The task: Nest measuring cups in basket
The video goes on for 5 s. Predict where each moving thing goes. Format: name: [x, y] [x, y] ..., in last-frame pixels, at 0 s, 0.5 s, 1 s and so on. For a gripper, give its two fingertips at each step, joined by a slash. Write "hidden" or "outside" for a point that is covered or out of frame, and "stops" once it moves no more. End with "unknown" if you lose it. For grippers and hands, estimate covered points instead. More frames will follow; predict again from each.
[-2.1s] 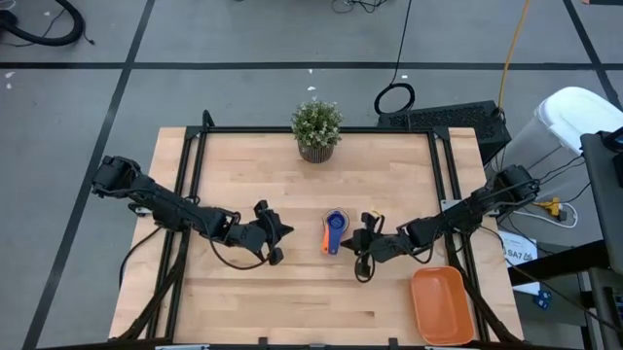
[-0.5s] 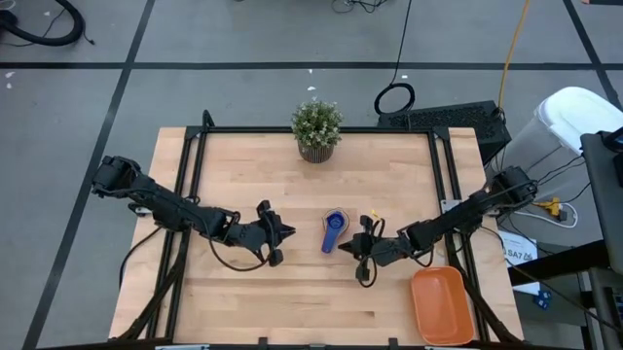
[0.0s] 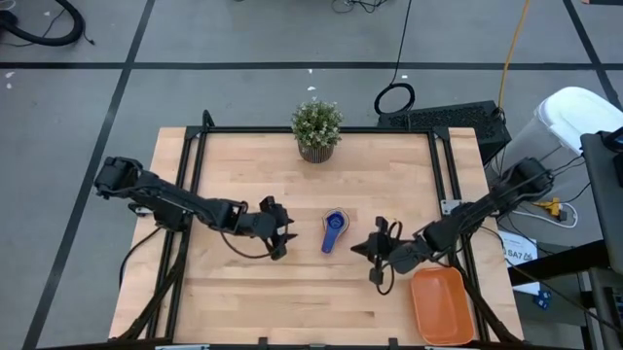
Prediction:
blue measuring cup: [333, 230] [333, 230] [333, 230] [333, 230] [333, 230] hidden hidden [333, 231] [334, 231] [336, 230] [350, 230]
robot's left gripper: [294, 222]/[297, 236] [286, 223]/[294, 234] [288, 224]/[295, 237] [264, 209]/[275, 221] [247, 217]/[259, 229] [254, 216]/[266, 228] [257, 229]/[268, 241] [259, 233]/[270, 245] stops
robot's right gripper: [350, 249]/[350, 249] [362, 234]/[364, 228] [373, 238]/[374, 228] [361, 237]/[357, 227] [349, 241]/[342, 234] [340, 236]/[333, 228] [343, 227]/[337, 219] [336, 222]/[334, 219] [337, 223]/[337, 223] [339, 223]/[339, 223] [352, 228]/[352, 228]

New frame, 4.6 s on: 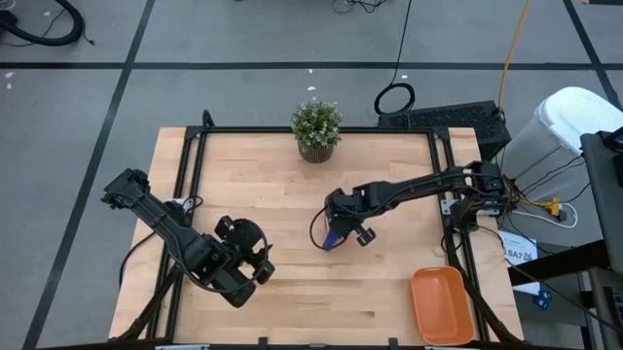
blue measuring cup: [336, 230] [353, 230] [370, 229] [387, 228] stops
robot's left gripper: [261, 232]/[272, 245] [261, 233]/[272, 245] [262, 233]/[273, 246] [266, 232]/[276, 244] [294, 232]/[294, 233] [306, 229]/[307, 229] [313, 234]/[313, 234] [320, 234]/[320, 235] stops
robot's right gripper: [341, 225]/[341, 225] [353, 228]/[353, 228] [348, 226]/[348, 226] [346, 208]/[346, 208] [347, 212]/[347, 212] [342, 215]/[342, 215] [341, 216]/[341, 216] [338, 219]/[338, 219] [332, 224]/[332, 224] [330, 224]/[330, 224] [327, 223]/[327, 223]

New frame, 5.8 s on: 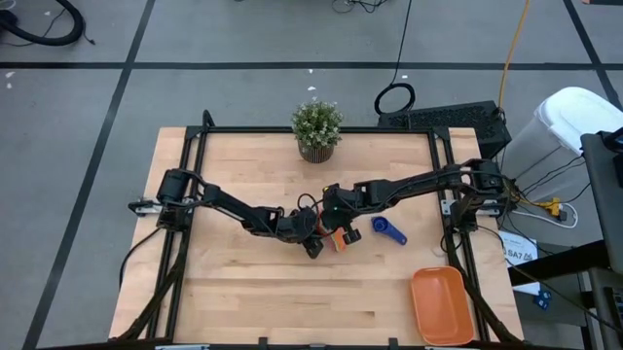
blue measuring cup: [387, 228] [387, 228] [387, 228] [387, 228] [387, 228] [387, 228] [387, 228] [387, 228] [385, 229] [379, 228] [365, 225]
robot's left gripper: [321, 239]/[321, 239] [321, 243]/[321, 243] [305, 239]/[305, 239] [294, 237]/[294, 237] [291, 239]/[291, 240] [291, 240]/[291, 240] stops
robot's right gripper: [326, 220]/[326, 220] [325, 222]/[325, 222] [329, 216]/[329, 216] [374, 207]/[373, 206] [389, 207]/[390, 198] [382, 215]/[385, 207] [380, 216]/[383, 206] [382, 220]/[385, 208] [376, 223]/[379, 213] [370, 219]/[370, 219] [358, 210]/[358, 210]

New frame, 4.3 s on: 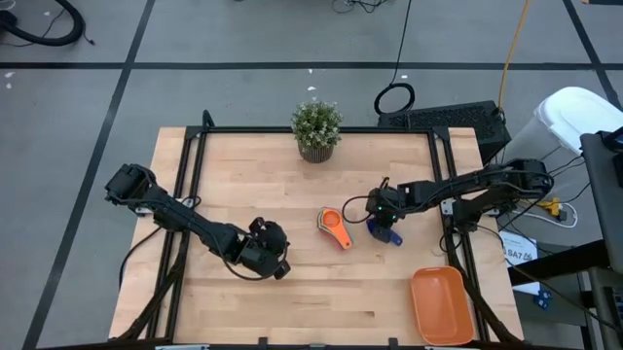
blue measuring cup: [383, 230] [374, 226] [353, 223] [341, 223] [339, 224] [339, 224] [341, 223] [340, 223] [341, 223] [334, 228] [334, 228]
robot's right gripper: [375, 219]/[375, 218] [365, 214]/[365, 214] [346, 207]/[346, 207] [329, 211]/[329, 211] [330, 212]/[330, 212] [326, 217]/[329, 212] [327, 216]/[331, 208] [351, 209]/[355, 201] [360, 215]/[363, 207] [351, 233]/[354, 225] [351, 233]/[354, 224]

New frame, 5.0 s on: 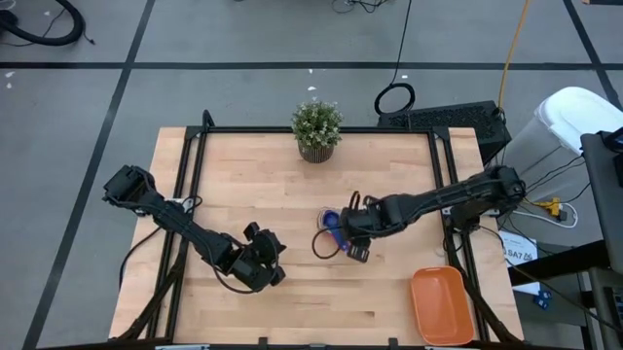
robot's left gripper: [285, 247]/[286, 248] [280, 229]/[280, 229] [275, 188]/[275, 188] [266, 154]/[274, 160] [274, 150]/[283, 159] stops
robot's right gripper: [351, 233]/[354, 224] [330, 249]/[333, 231] [353, 234]/[364, 218] [344, 235]/[358, 222] [334, 241]/[349, 229] [333, 242]/[348, 232] [332, 247]/[347, 237] [333, 245]/[348, 236] [333, 243]/[347, 235] [336, 241]/[342, 237] [336, 241]/[341, 238]

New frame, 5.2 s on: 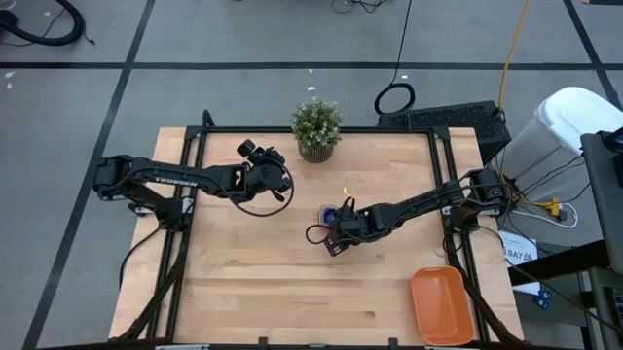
gray measuring cup: [333, 223] [334, 223] [335, 224] [338, 227] [339, 226] [340, 226] stops
red measuring cup: [332, 223] [333, 223] [334, 224] [337, 227] [338, 226] [339, 226] stops
robot's right gripper: [335, 241]/[341, 238] [336, 241]/[341, 238] [337, 244]/[342, 241] [344, 244]/[350, 240] [347, 246]/[355, 241] [348, 249]/[359, 243] [351, 244]/[362, 238] [354, 240]/[364, 233] [356, 238]/[364, 232] stops

